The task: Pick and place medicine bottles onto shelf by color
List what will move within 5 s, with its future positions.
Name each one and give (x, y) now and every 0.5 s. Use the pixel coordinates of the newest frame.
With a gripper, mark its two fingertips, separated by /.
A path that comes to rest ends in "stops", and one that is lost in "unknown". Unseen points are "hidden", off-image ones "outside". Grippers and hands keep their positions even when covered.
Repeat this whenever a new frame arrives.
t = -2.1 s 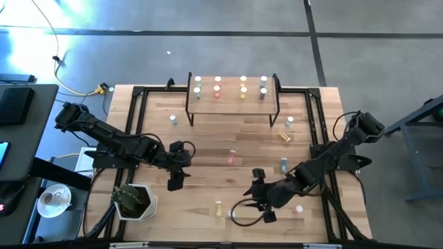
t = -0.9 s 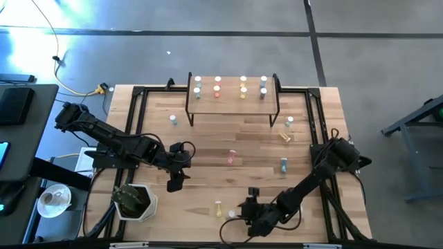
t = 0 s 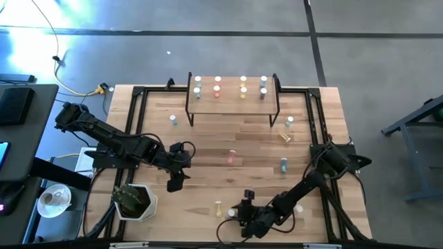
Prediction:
teal bottle with white cap: (231, 214) (230, 212) (225, 202) (216, 184) (210, 169) (206, 156) (204, 151) stops
robot's left gripper: (190, 168)/(190, 178) (190, 168)/(190, 178) (191, 168)/(191, 178) (196, 167)/(194, 177) (196, 151)/(195, 160) (200, 144)/(198, 154) (203, 144)/(202, 153) (205, 145)/(204, 154) (205, 147)/(204, 152) stops
robot's right gripper: (230, 215)/(231, 208) (228, 215)/(229, 209) (227, 215)/(227, 211) (214, 195)/(215, 191) (209, 174)/(209, 171) (205, 161)/(205, 158) (204, 155)/(204, 151) (204, 154)/(204, 151) (203, 154)/(204, 151) (203, 155)/(204, 150) (206, 153)/(206, 145)

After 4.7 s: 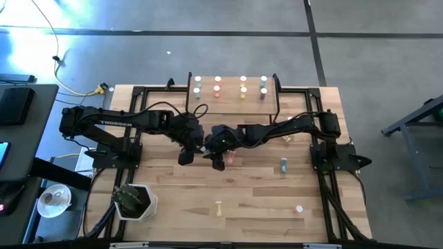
teal bottle with white cap: (203, 150) (203, 147) (203, 133) (198, 104) (197, 102) stops
robot's left gripper: (204, 148)/(203, 153) (203, 143)/(203, 149) (204, 131)/(204, 136) (198, 102)/(199, 107) (195, 98)/(196, 102) (196, 99)/(198, 103) (196, 98)/(198, 103) (196, 99)/(198, 103) (197, 98)/(199, 102) (196, 97)/(199, 103) (194, 95)/(198, 102)
robot's right gripper: (203, 156)/(203, 149) (210, 150)/(210, 142) (219, 138)/(219, 129) (228, 126)/(229, 116) stops

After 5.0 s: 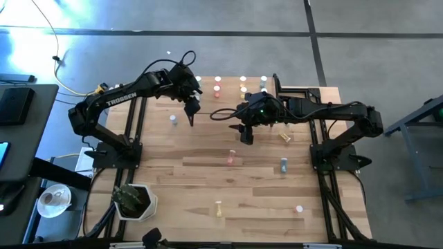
robot's left gripper: (194, 95)/(198, 102) (194, 95)/(198, 102) (192, 93)/(195, 100) (188, 97)/(191, 105) (195, 117)/(196, 125) (200, 130)/(201, 138) (202, 133)/(203, 141) stops
robot's right gripper: (229, 126)/(230, 117) (229, 126)/(230, 117) (229, 126)/(230, 117) (239, 127)/(241, 118) (256, 143)/(258, 134) (273, 167)/(276, 159) (291, 191)/(292, 183) (301, 202)/(301, 192) (301, 210)/(300, 200) (300, 213)/(299, 203) (298, 215)/(297, 205)

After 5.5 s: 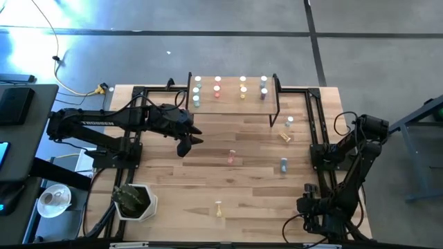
pink bottle with white cap: (298, 210) (298, 210) (283, 183) (264, 151) (244, 118) (235, 113) (226, 107) (217, 101) stops
robot's left gripper: (202, 134)/(203, 141) (202, 134)/(203, 141) (201, 129)/(204, 136) (201, 124)/(203, 131) (200, 124)/(203, 131) (199, 126)/(202, 133) (196, 127)/(199, 134) stops
robot's right gripper: (298, 215)/(297, 205) (298, 213)/(297, 207) (286, 206)/(286, 201) (256, 167)/(256, 162) (241, 121)/(242, 116) (233, 98)/(235, 93) (221, 98)/(223, 94) (217, 103)/(218, 99) stops

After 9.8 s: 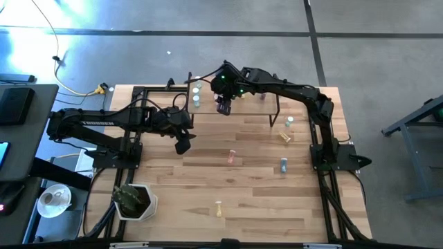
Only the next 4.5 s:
robot's right gripper: (216, 101)/(217, 95) (216, 99)/(218, 93) (229, 105)/(231, 99) (241, 130)/(242, 124) (256, 134)/(259, 129) (273, 138)/(277, 133) (275, 145)/(280, 141) (275, 154)/(280, 152) (281, 162)/(287, 160) (282, 164)/(289, 163)

